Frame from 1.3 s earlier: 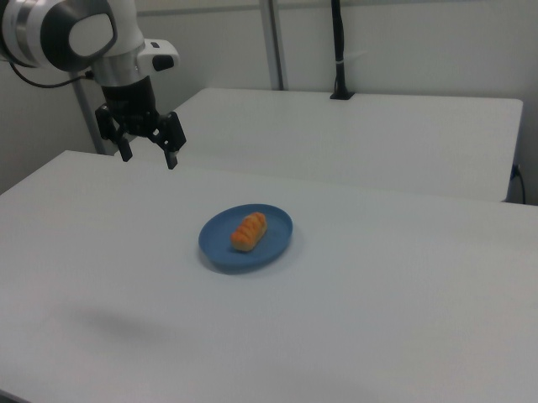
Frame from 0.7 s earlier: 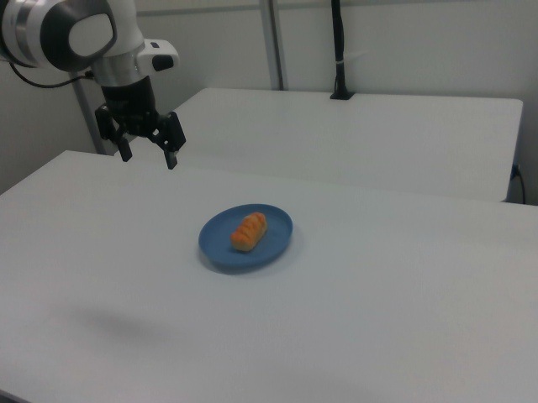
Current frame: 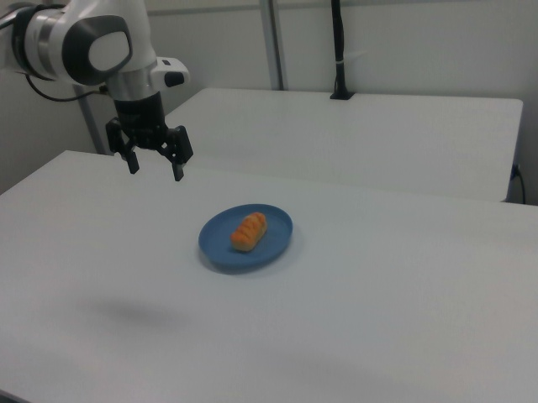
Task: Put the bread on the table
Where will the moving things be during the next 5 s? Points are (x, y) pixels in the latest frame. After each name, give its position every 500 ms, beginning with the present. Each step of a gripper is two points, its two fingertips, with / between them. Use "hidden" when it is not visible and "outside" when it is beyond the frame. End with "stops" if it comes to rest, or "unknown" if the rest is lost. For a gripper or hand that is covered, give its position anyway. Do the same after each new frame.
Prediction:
golden bread loaf: (249, 232) (249, 232) (249, 232) (249, 232) (249, 231) (249, 231) (248, 229) (228, 221) (207, 213) (186, 207) (160, 260)
gripper: (178, 178)/(137, 172) (209, 171)/(170, 166) (246, 186)/(211, 183) (260, 213)/(227, 210) (265, 233)/(232, 230) (261, 240)/(237, 237) (256, 238)/(242, 236) (254, 215)/(240, 213) (231, 194)/(216, 193) (194, 213)/(176, 211) (167, 261)/(148, 259)

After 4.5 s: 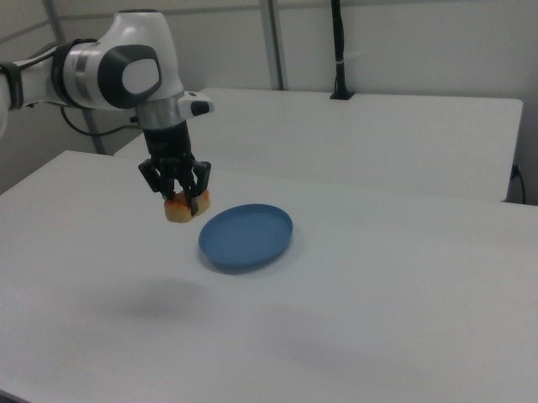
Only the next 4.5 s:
golden bread loaf: (187, 205) (160, 258) (157, 284) (159, 305) (161, 322) stops
gripper: (194, 212)/(177, 211) (167, 259)/(149, 257) (162, 306)/(144, 304) (170, 322)/(152, 320) (173, 334)/(147, 330) (177, 326)/(139, 318) (165, 241)/(131, 234) (145, 174)/(111, 165) (152, 159)/(115, 151) (160, 155)/(120, 148)

